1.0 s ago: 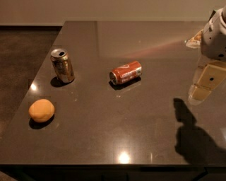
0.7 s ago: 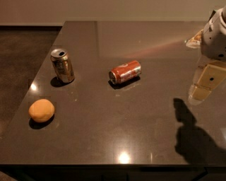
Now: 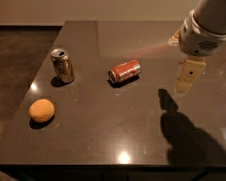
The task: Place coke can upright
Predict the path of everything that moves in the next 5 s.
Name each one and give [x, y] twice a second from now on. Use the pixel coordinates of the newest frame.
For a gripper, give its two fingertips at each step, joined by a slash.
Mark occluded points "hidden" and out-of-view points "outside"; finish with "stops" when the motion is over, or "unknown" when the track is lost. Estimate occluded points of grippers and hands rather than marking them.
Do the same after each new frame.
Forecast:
red coke can: [124, 72] [125, 73] [125, 72] [125, 72] [125, 72] [125, 73] [127, 72] [129, 72] [131, 68] [133, 65] [134, 65]
robot gripper: [179, 95]/[169, 42] [167, 92]/[155, 43] [157, 90]/[142, 45] [149, 89]/[131, 48] [140, 90]/[119, 52] [133, 93]/[110, 58] [127, 91]/[109, 64] [122, 87]/[111, 70] [119, 80]/[113, 67] [119, 73]/[114, 58] [119, 68]/[116, 53]

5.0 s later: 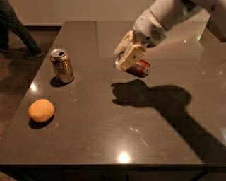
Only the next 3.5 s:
red coke can: [134, 65] [137, 60] [137, 59] [137, 61] [136, 63] [134, 67] [132, 70] [133, 71]
robot gripper: [119, 68]/[116, 53] [124, 56]/[123, 43] [127, 52]/[127, 39] [128, 52]/[130, 40] [130, 51]/[132, 41] [128, 54]/[131, 46] [127, 58]/[130, 49] [129, 64]/[136, 46]

